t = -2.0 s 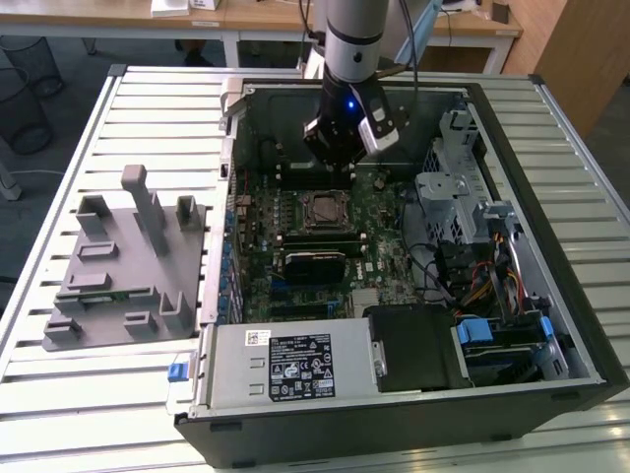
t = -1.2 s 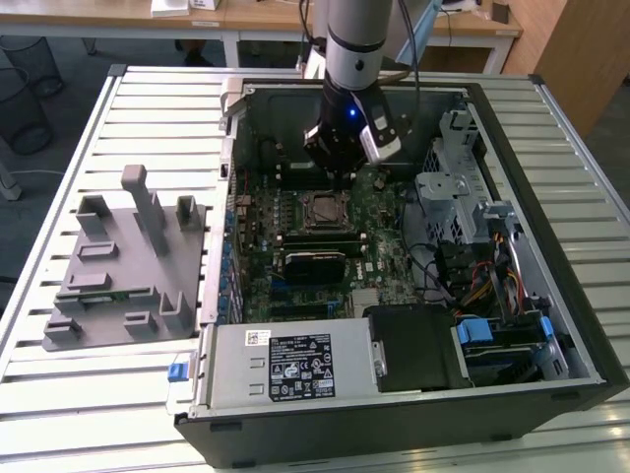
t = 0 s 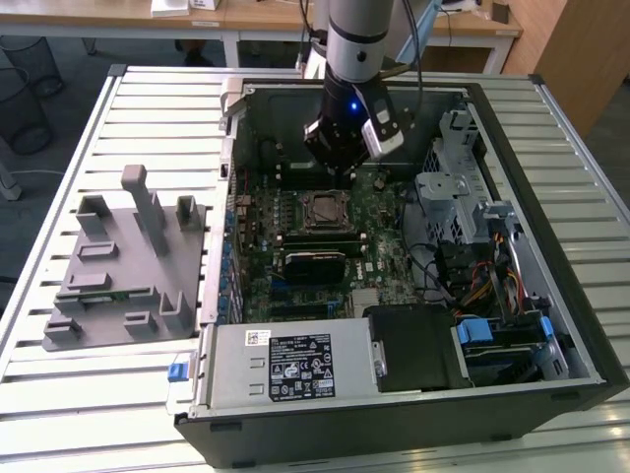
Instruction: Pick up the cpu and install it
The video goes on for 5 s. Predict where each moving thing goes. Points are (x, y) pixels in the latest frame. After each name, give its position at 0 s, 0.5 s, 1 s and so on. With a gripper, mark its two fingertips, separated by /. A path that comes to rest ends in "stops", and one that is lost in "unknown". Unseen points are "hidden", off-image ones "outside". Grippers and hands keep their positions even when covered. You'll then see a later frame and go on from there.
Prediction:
gripper: (328, 212)/(328, 212) (329, 216)/(328, 216) (330, 223)/(329, 223) (330, 226)/(329, 226) (328, 226)/(328, 226) (327, 230)/(327, 230) (323, 237)/(322, 237) (318, 239)/(317, 239) (316, 241)/(315, 241) (314, 244)/(314, 244) (313, 246)/(313, 246)

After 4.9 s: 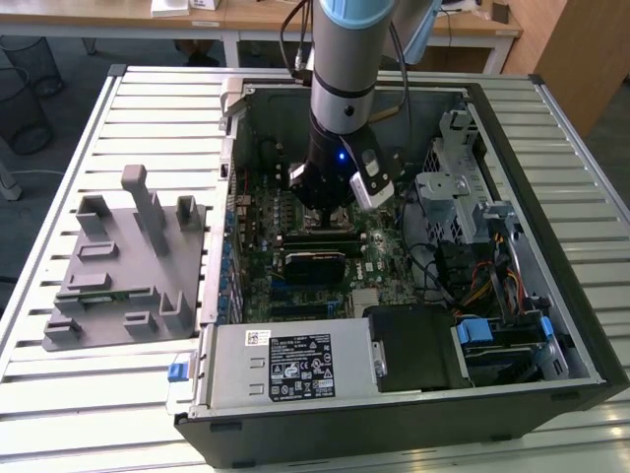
gripper: (313, 246)/(313, 246) (313, 247)/(312, 247) (313, 247)/(312, 247) (313, 248)/(312, 248) (312, 249)/(312, 249) (309, 249)/(308, 249) (308, 251)/(308, 251) (306, 252)/(306, 252) stops

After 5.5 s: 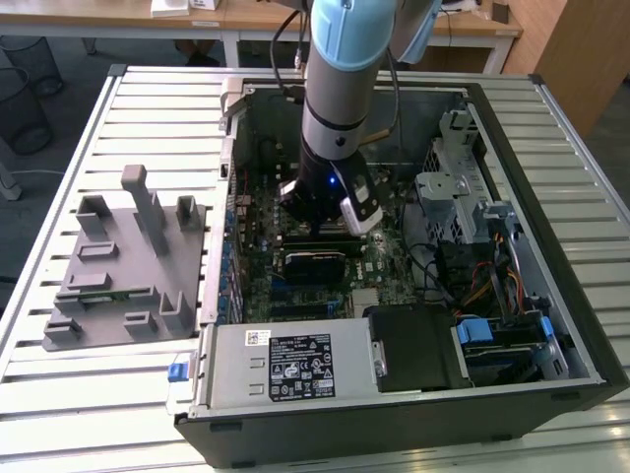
gripper: (301, 255)/(301, 255) (299, 254)/(299, 254) (296, 254)/(295, 254) (294, 253)/(293, 253) (290, 251)/(290, 251) (290, 251)/(289, 251) (290, 252)/(289, 252) (289, 252)/(289, 252) (289, 249)/(289, 249) (289, 248)/(289, 248) (288, 243)/(288, 243)

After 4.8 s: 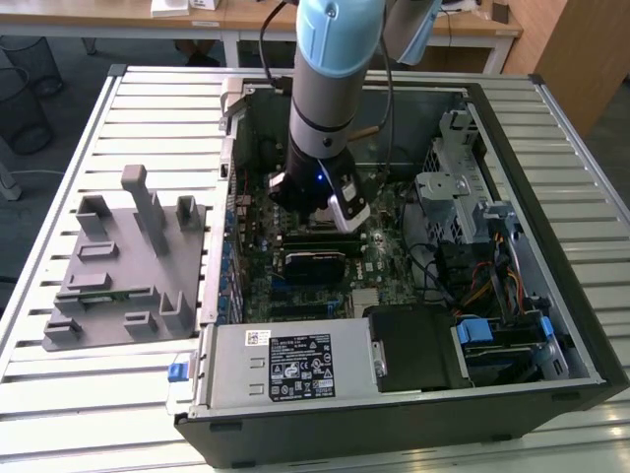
gripper: (289, 245)/(288, 245) (288, 241)/(288, 241) (290, 238)/(289, 238) (295, 236)/(294, 236) (296, 232)/(296, 232) (299, 227)/(298, 227) (305, 227)/(304, 227) (306, 232)/(305, 232) (306, 237)/(306, 237) (304, 242)/(304, 242) (301, 243)/(301, 243)

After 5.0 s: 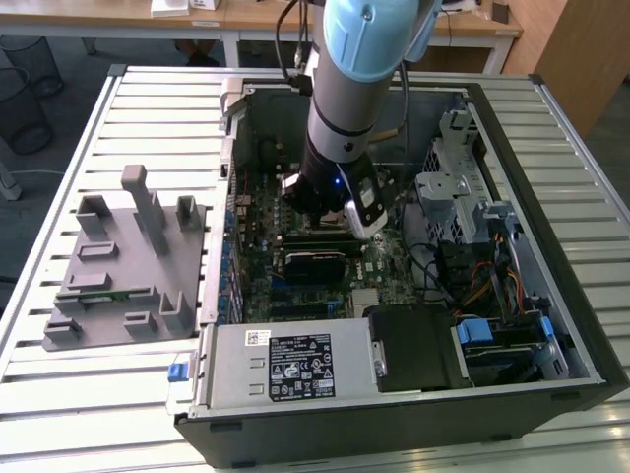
gripper: (301, 243)/(301, 243) (301, 251)/(300, 251) (299, 253)/(298, 253) (299, 249)/(298, 249) (299, 245)/(298, 245) (296, 244)/(296, 244) (293, 240)/(293, 240) (293, 233)/(293, 233) (297, 234)/(296, 234) (302, 238)/(302, 238) (306, 242)/(305, 242)

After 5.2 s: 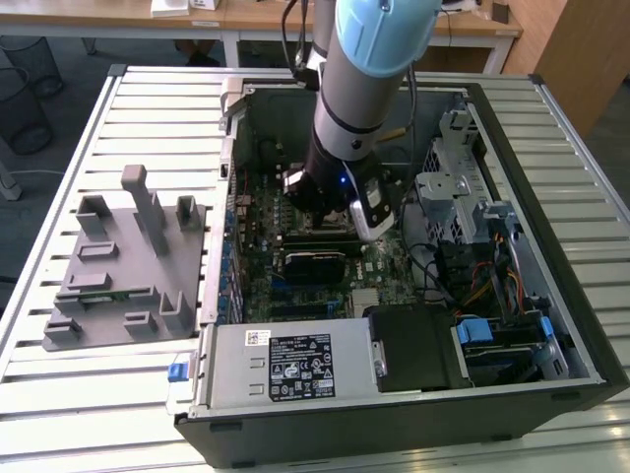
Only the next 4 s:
gripper: (305, 243)/(304, 243) (300, 245)/(300, 245) (300, 248)/(299, 248) (299, 250)/(298, 250) (297, 250)/(297, 250) (296, 251)/(296, 251) (295, 252)/(295, 252) stops

